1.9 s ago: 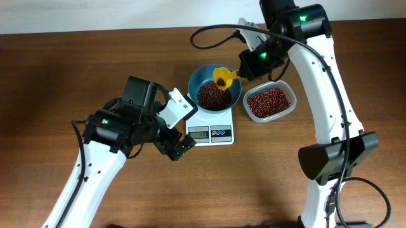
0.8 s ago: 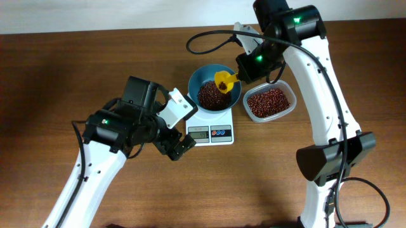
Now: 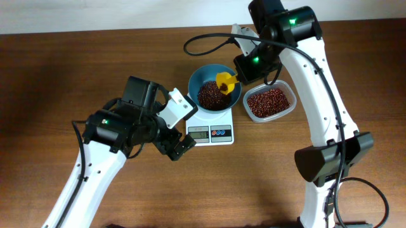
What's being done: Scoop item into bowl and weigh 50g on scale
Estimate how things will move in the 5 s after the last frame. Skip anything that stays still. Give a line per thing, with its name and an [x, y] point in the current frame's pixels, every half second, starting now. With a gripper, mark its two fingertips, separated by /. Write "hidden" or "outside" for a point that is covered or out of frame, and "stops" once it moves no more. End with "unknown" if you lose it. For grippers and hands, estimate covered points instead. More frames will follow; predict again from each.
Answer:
yellow scoop: [227, 82] [225, 79] [230, 80] [278, 72] [281, 87] [280, 94] [267, 67] [246, 51] [227, 70] [225, 80] [223, 80]
robot's right gripper: [242, 78]/[242, 78] [238, 76]/[238, 76] [250, 76]/[250, 76] [302, 69]/[302, 69] [300, 80]/[301, 80] [287, 88]/[287, 88] [282, 83]/[283, 83] [255, 48]/[255, 48] [237, 70]/[237, 69] [236, 77]/[237, 77] [235, 77]/[235, 77]

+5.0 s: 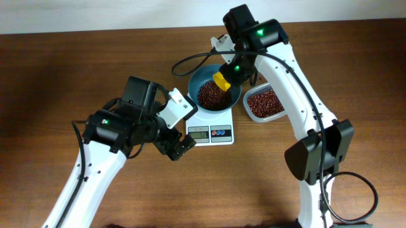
yellow scoop: [223, 80] [222, 80] [220, 83] [217, 87] [212, 90] [218, 84] [260, 70] [289, 73] [269, 65] [248, 56] [214, 77]
robot's right gripper: [235, 77]/[235, 77] [234, 77]/[234, 77] [234, 81]/[234, 81] [229, 84]/[230, 84] [224, 84]/[224, 84] [236, 78]/[236, 78] [280, 71]/[280, 71] [300, 72]/[300, 72] [289, 74]/[289, 74] [260, 58]/[260, 58] [229, 74]/[229, 73]

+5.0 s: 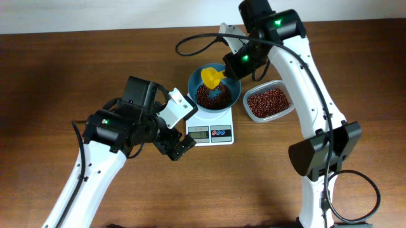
yellow scoop: [214, 77] [221, 75] [219, 76] [213, 82] [209, 91] [207, 96] [209, 88] [233, 69] [257, 71] [267, 78] [278, 86]
blue bowl: [214, 87] [214, 87] [214, 87] [213, 87] [208, 91] [206, 94] stops
robot's right gripper: [229, 74]/[229, 73] [234, 74]/[234, 73] [233, 72]/[233, 72] [224, 80]/[224, 80] [220, 89]/[220, 89] [221, 91]/[221, 91] [226, 84]/[226, 84] [250, 63]/[250, 63] [287, 72]/[287, 72] [293, 82]/[294, 82] [288, 84]/[288, 84]

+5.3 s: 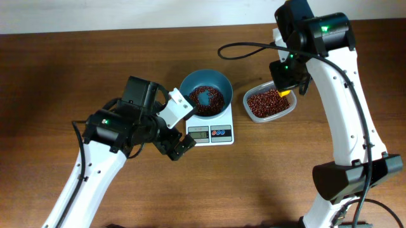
yellow scoop: [284, 90] [233, 58] [226, 76] [222, 84] [222, 82] [221, 84] [218, 84] [215, 84] [232, 81] [267, 76] [268, 76]
robot's right gripper: [288, 84]/[288, 84] [248, 61]/[248, 61] [233, 79]/[233, 79] [237, 82]/[237, 82] [237, 77]/[237, 77] [233, 83]/[233, 83] [227, 86]/[227, 86] [225, 87]/[225, 87] [243, 65]/[243, 65] [282, 73]/[282, 73] [282, 73]/[282, 73]

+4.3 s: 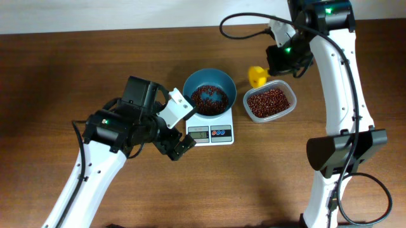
yellow scoop: [259, 76] [278, 75] [252, 77] [238, 84] [225, 92] [220, 94] [217, 95] [211, 99] [210, 92] [213, 84] [215, 81]
robot's right gripper: [274, 73]/[274, 73] [286, 73]/[286, 73] [262, 73]/[262, 73] [228, 76]/[228, 76] [233, 87]/[233, 87] [233, 87]/[233, 87] [230, 89]/[230, 88] [224, 91]/[224, 91] [219, 86]/[219, 86] [229, 78]/[229, 78] [229, 74]/[229, 74]

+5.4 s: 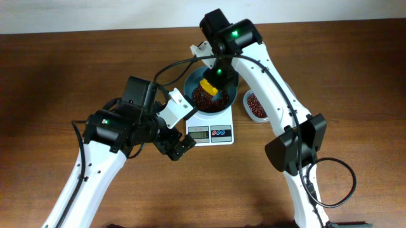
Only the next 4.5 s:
yellow scoop: [210, 86] [208, 93] [205, 99] [212, 90] [214, 77] [216, 65] [224, 54] [228, 50] [245, 68] [281, 97]
blue bowl: [211, 91] [209, 97] [201, 109] [204, 103] [206, 99] [209, 95] stops
robot's right gripper: [221, 82]/[221, 82] [220, 90]/[220, 90] [220, 91]/[220, 91] [229, 83]/[229, 83] [233, 82]/[233, 82] [226, 69]/[226, 69] [245, 52]/[245, 52] [244, 52]/[244, 52] [262, 45]/[262, 45] [289, 94]/[289, 94]

